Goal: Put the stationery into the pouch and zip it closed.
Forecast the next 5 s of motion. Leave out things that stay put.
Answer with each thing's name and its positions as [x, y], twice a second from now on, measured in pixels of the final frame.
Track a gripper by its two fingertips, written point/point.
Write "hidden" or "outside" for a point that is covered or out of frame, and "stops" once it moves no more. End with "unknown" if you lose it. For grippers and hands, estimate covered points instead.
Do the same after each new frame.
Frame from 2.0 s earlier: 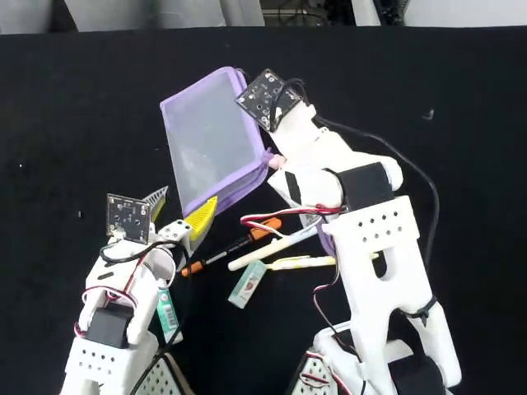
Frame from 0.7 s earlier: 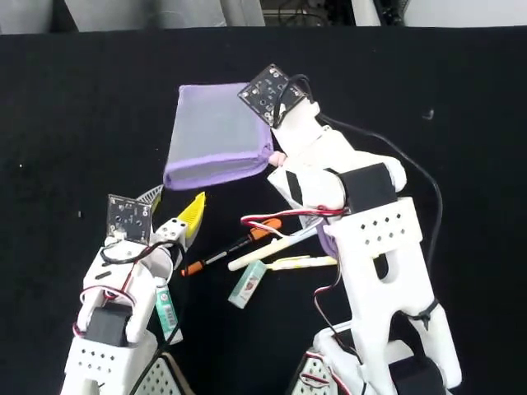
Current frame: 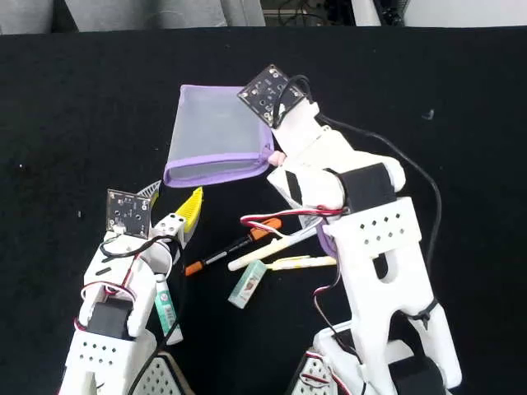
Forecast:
purple mesh zipper pouch: [220, 136] [220, 134] [220, 135] [221, 135] [222, 134] [224, 130] [216, 123] [207, 119] [142, 120] [85, 124] [57, 122]
left gripper: [161, 180]/[202, 187] [140, 176]/[189, 179] [138, 175]/[186, 175] [139, 169]/[187, 169] [146, 159]/[193, 161] [160, 146]/[196, 148] [163, 131]/[172, 133] [156, 130]/[163, 132] [95, 128]/[102, 129] [39, 138]/[44, 140] [15, 141]/[21, 142]
right gripper: [263, 134]/[290, 115] [263, 134]/[290, 115] [265, 136]/[291, 117] [265, 137]/[291, 118] [265, 137]/[291, 118] [266, 138]/[293, 118] [269, 144]/[304, 120] [273, 156]/[323, 125] [282, 172]/[342, 125] [263, 216]/[301, 175] [242, 253]/[258, 215]

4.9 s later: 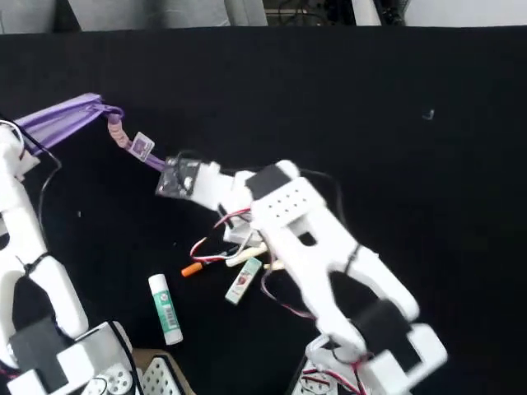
purple mesh zipper pouch: [59, 123] [49, 120] [49, 120] [53, 115] [110, 105] [168, 108] [198, 118] [199, 118] [198, 119] [190, 118] [149, 112]
orange and black pen: [232, 247] [233, 250] [227, 242] [241, 210] [258, 133] [245, 84] [219, 71] [199, 75] [190, 81] hidden hidden
cream and white pen: [278, 240] [278, 240] [278, 240] [282, 248] [285, 253] stops
left gripper: [16, 141]/[22, 142] [9, 140]/[15, 142] [9, 140]/[15, 142] [13, 134]/[19, 136] [62, 115]/[68, 117] [116, 111]/[122, 112] [147, 118]/[153, 119] [148, 119]/[154, 120] [149, 120]/[155, 122] [141, 120]/[147, 122] [102, 120]/[107, 121]
right gripper: [244, 251]/[262, 211] [236, 262]/[244, 230] [232, 249]/[235, 233] [243, 215]/[247, 207] [254, 134]/[261, 128] [237, 85]/[248, 80] [209, 74]/[222, 68] [188, 74]/[204, 68] [179, 84]/[202, 74] [184, 100]/[235, 70] [210, 157]/[253, 106]

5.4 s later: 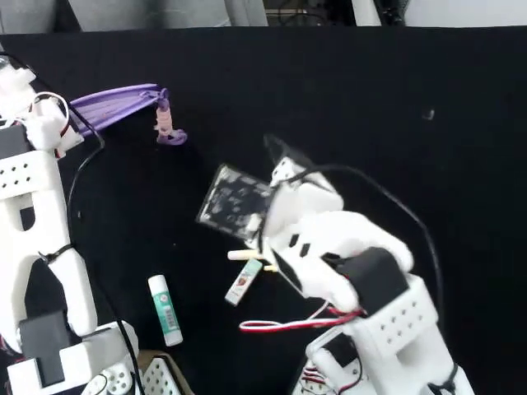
purple mesh zipper pouch: [117, 108] [111, 108] [111, 108] [111, 108] [111, 108] [111, 108] [111, 108] [144, 111] [188, 116] stops
cream and white pen: [285, 253] [285, 253] [285, 253] [285, 253] [285, 253] [285, 253] [283, 248] hidden hidden [241, 49] [187, 62]
left gripper: [70, 119]/[76, 121] [64, 120]/[70, 122] [64, 120]/[70, 122] [64, 120]/[70, 122] [64, 120]/[70, 122] [64, 120]/[70, 122] [64, 120]/[70, 122] [96, 119]/[102, 121] [139, 118]/[144, 120] [140, 120]/[146, 122] [141, 122]/[147, 124]
right gripper: [231, 202]/[267, 136] [260, 263]/[268, 212] [260, 267]/[268, 228] [259, 262]/[265, 235] [259, 260]/[264, 242] [260, 258]/[263, 249] [256, 233]/[259, 224] [249, 142]/[256, 134] [245, 54]/[256, 47] [217, 10]/[235, 4] [168, 12]/[187, 5]

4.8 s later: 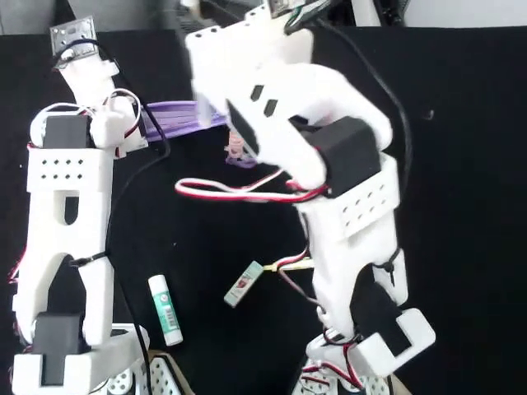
purple mesh zipper pouch: [190, 119] [190, 121] [186, 120] [184, 118] [164, 115] [138, 111] [119, 109] [113, 109] [113, 109] [113, 109] [120, 109]
cream and white pen: [198, 59] [171, 66] [172, 71] [179, 90] hidden hidden hidden hidden hidden hidden hidden
left gripper: [141, 122]/[147, 123] [141, 122]/[147, 124] [137, 123]/[143, 125] [136, 123]/[142, 124] [116, 121]/[122, 122] [91, 118]/[97, 120] [71, 117]/[77, 119] [65, 118]/[71, 119] [65, 118]/[71, 119] [65, 118]/[71, 119] [72, 118]/[78, 119]
right gripper: [180, 7]/[200, 0] [149, 20]/[169, 12] [154, 35]/[174, 27] [162, 72]/[180, 61] [193, 116]/[220, 88] [230, 159]/[270, 111] [271, 227]/[295, 173] [298, 275]/[303, 230] [303, 279]/[305, 246] [301, 270]/[302, 250] [303, 246]/[305, 238]

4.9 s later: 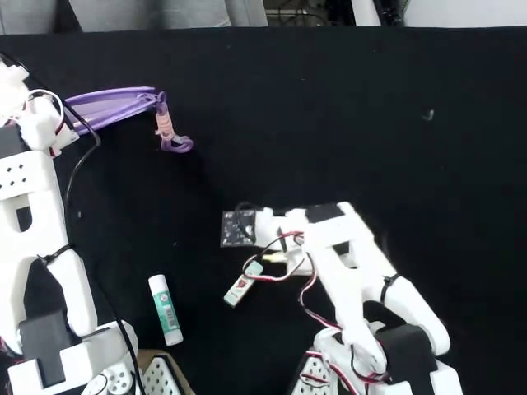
purple mesh zipper pouch: [113, 109] [148, 112] [184, 115] [209, 116] [219, 121] [216, 121] [209, 120] [203, 118] [168, 108] [140, 105] [115, 103]
yellow pen: [319, 258] hidden hidden [348, 21] [292, 51] hidden hidden hidden hidden hidden hidden
left gripper: [65, 118]/[71, 119] [99, 117]/[105, 119] [134, 117]/[140, 119] [159, 116]/[164, 118] [170, 121]/[176, 123] [167, 122]/[172, 123] [160, 120]/[165, 122] [153, 119]/[159, 120] [120, 115]/[126, 117] [93, 115]/[98, 116] [69, 115]/[74, 117]
right gripper: [300, 263]/[301, 253] [317, 181]/[322, 174] [335, 99]/[344, 94] [336, 34]/[355, 29] [287, 41]/[312, 36] [258, 68]/[292, 56] [237, 97]/[280, 75] [216, 126]/[268, 94] [217, 186]/[257, 133] [223, 229]/[252, 182] [228, 264]/[248, 232]

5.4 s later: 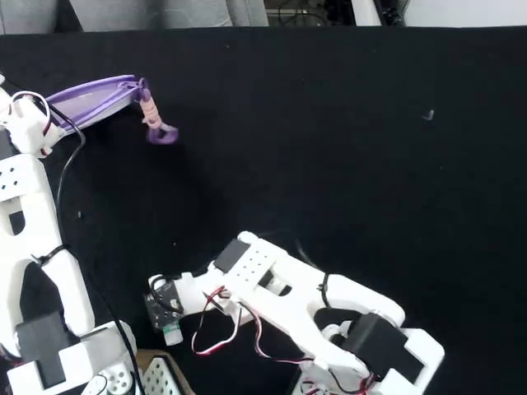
purple mesh zipper pouch: [95, 102] [127, 108] [160, 115] [193, 121] [194, 121] [196, 128] [195, 126] [194, 126] [190, 124] [185, 122] [182, 122]
mint and white eraser: hidden hidden hidden [240, 127] [222, 100] [209, 86] [202, 83] [189, 96] [189, 102] [192, 105] [187, 113]
left gripper: [49, 115]/[55, 117] [81, 118]/[86, 120] [112, 121]/[118, 123] [143, 124]/[149, 126] [144, 124]/[150, 126] [145, 127]/[151, 128] [145, 126]/[151, 128] [145, 126]/[151, 128] [140, 124]/[146, 126] [135, 123]/[141, 124] [133, 122]/[139, 124]
right gripper: [232, 293]/[245, 272] [229, 239]/[245, 217] [226, 185]/[244, 163] [222, 132]/[243, 109] [208, 98]/[231, 83] [197, 81]/[221, 74] [189, 79]/[214, 70] [177, 92]/[201, 82] [176, 103]/[208, 86] [180, 113]/[221, 87] [175, 121]/[219, 89]

